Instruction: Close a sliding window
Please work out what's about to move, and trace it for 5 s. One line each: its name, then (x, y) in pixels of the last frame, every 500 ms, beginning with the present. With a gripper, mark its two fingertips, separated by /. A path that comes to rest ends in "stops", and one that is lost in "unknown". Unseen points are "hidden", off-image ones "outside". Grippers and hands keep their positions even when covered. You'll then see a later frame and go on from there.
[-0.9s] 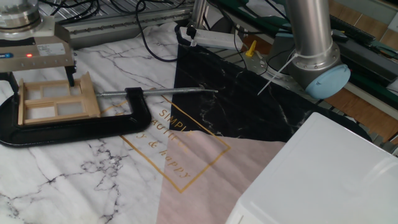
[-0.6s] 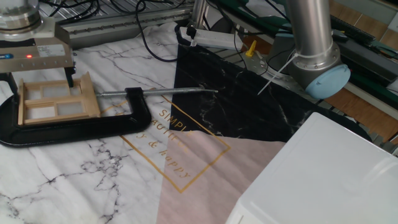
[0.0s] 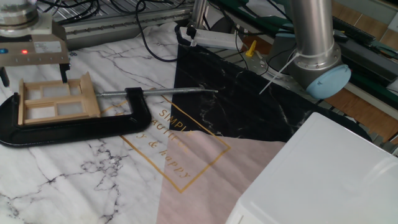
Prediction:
wooden sliding window sash: (55, 91) (55, 91) (55, 91) (55, 91) (55, 91) (55, 91) (54, 91) (49, 92) (44, 92) (40, 93) (39, 94)
gripper: (57, 77)/(11, 80) (82, 68)/(39, 74) (106, 69)/(67, 79) (119, 74)/(82, 85) (122, 74)/(85, 84) (118, 75)/(81, 84) (114, 76)/(77, 84) (110, 76)/(71, 83) (107, 77)/(68, 83) (101, 80)/(61, 84) (97, 81)/(55, 85)

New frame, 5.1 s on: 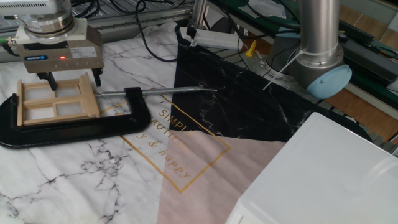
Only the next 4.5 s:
gripper: (96, 81)/(55, 85) (100, 78)/(60, 83) (104, 79)/(64, 84) (102, 82)/(62, 88) (99, 84)/(58, 90) (97, 84)/(55, 89) (103, 77)/(62, 83) (91, 67)/(46, 71) (51, 76)/(3, 69) (40, 77)/outside

